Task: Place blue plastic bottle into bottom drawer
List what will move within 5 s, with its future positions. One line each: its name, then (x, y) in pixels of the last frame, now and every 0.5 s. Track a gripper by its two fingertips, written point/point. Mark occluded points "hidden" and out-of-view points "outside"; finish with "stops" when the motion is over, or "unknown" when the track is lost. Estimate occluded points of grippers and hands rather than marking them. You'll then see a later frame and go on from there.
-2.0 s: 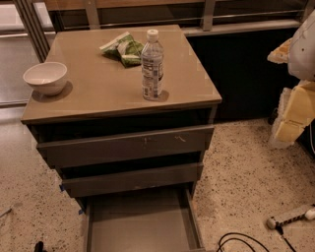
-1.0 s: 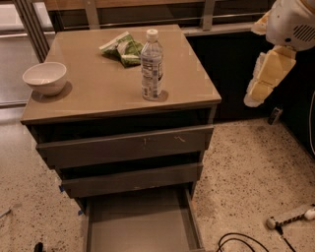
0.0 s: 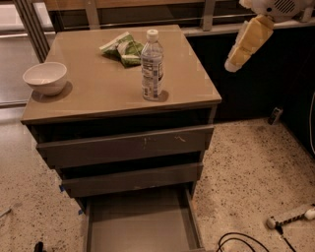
yellow two-finger gripper: (230, 68)/(241, 2) (216, 71)/(231, 12) (192, 68)/(207, 17) (179, 67)/(192, 22) (167, 71)/(178, 29) (156, 77)/(165, 37) (147, 82)/(155, 43) (141, 80)/(147, 49) (140, 76)/(145, 52) stops

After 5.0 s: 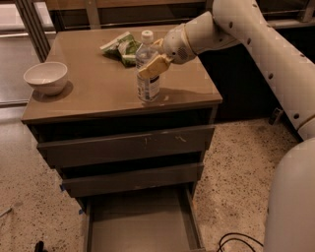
clear plastic bottle with white cap: (148, 68) (151, 72) (156, 77) (160, 87) (163, 111) (166, 134) (169, 157) (161, 176) (157, 189) (154, 198) (150, 206)
yellow two-finger gripper: (139, 74)/(144, 54) (141, 79)/(147, 56) (145, 85)/(151, 59) (149, 96)/(156, 69) (153, 121)/(159, 93) (157, 144)/(162, 117) (161, 166)/(165, 139) (154, 187)/(156, 161) (150, 200)/(151, 176) (148, 211)/(147, 187) (146, 218)/(143, 196)

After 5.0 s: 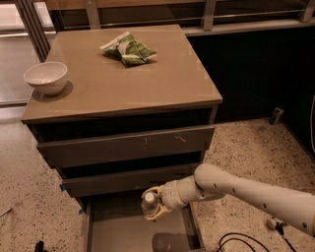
clear plastic bottle with white cap: (150, 206) (152, 213) (152, 216) (151, 221) (151, 224) (150, 226) (149, 227) stops
yellow two-finger gripper: (146, 218)/(143, 196) (148, 225)/(145, 204) (147, 227)/(144, 206) (146, 232)/(143, 212) (146, 234)/(143, 214) (145, 235)/(143, 216) (143, 236)/(141, 217) stops

